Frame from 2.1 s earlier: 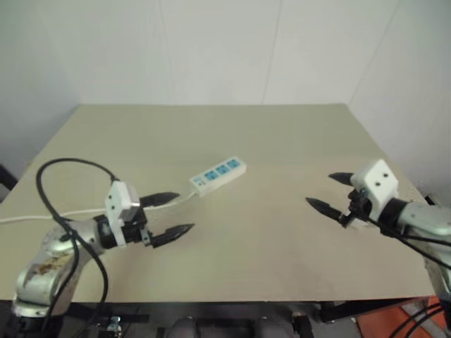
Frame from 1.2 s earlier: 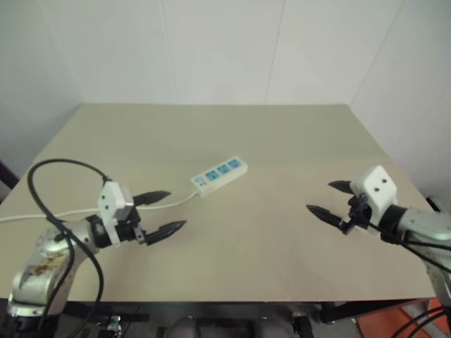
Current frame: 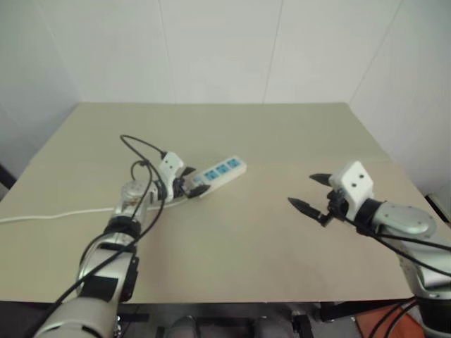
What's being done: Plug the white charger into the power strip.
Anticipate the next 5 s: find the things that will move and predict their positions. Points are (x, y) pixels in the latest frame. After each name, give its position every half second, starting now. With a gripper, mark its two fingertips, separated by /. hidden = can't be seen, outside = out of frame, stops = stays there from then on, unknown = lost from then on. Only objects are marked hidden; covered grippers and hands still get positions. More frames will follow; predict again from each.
white power strip with blue sockets: (218, 176) (218, 176) (218, 176) (228, 183) (239, 208) (242, 221) (242, 221) (241, 221) (241, 221) (245, 223) (247, 228)
left gripper: (196, 169)/(211, 186) (198, 173)/(214, 189) (199, 176)/(215, 192) (206, 181)/(221, 199) (215, 199)/(224, 222) (221, 202)/(227, 228) (224, 203)/(228, 229) (224, 207)/(227, 233) (222, 208)/(226, 235) (222, 210)/(226, 236) (223, 212)/(227, 238)

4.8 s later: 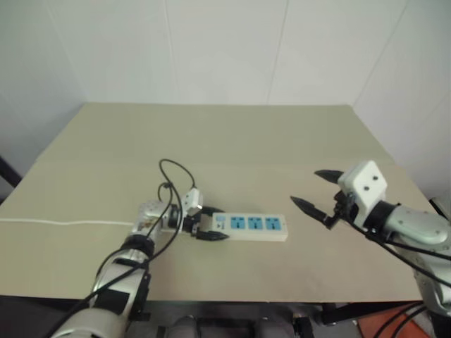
white power strip with blue sockets: (249, 227) (243, 229) (238, 230) (242, 230) stops
white charger: hidden hidden (357, 220) (360, 222) (362, 223) (365, 223) (365, 223) (363, 223) (361, 223) (340, 218) (295, 214)
left gripper: (225, 212)/(230, 237) (219, 213)/(223, 239) (214, 215)/(218, 242) (218, 217)/(223, 243) (222, 216)/(227, 241) (224, 216)/(228, 241) (224, 216)/(229, 241) (222, 216)/(227, 242) stops
right gripper: (314, 173)/(290, 196) (316, 174)/(292, 197) (317, 173)/(294, 195) (339, 167)/(314, 186) (357, 183)/(339, 204) (355, 198)/(344, 220) (353, 207)/(346, 229) (354, 210)/(347, 230) (351, 213)/(345, 229) (333, 210)/(327, 222) (288, 206)/(282, 217)

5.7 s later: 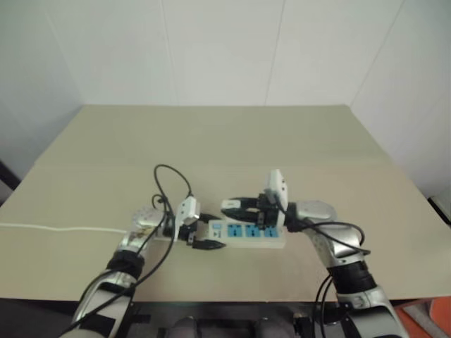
white charger: (231, 209) (227, 213) (229, 213) (228, 218) (228, 219) (230, 220) (234, 222) (232, 223) stops
right gripper: (226, 200)/(221, 211) (222, 205)/(216, 215) (224, 204)/(218, 215) (224, 209)/(218, 221) (224, 210)/(218, 222) (225, 211)/(220, 223) (229, 212)/(224, 224) (228, 212)/(222, 225) (224, 212)/(218, 225) (224, 212)/(219, 227) (226, 212)/(222, 234)

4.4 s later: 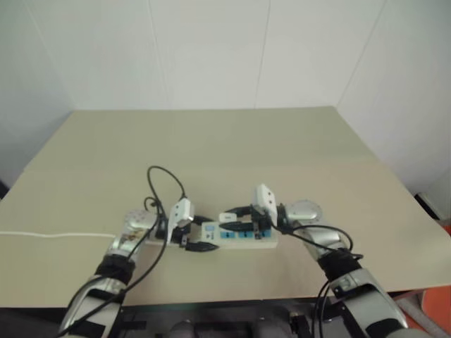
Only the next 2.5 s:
left gripper: (215, 221)/(219, 247) (215, 222)/(220, 248) (218, 221)/(223, 251) (207, 216)/(211, 248) (192, 210)/(195, 243) (183, 206)/(185, 240)
right gripper: (223, 212)/(218, 225) (225, 213)/(221, 234) (230, 209)/(228, 236) (263, 211)/(259, 238) (293, 214)/(287, 243) (311, 215)/(304, 244)

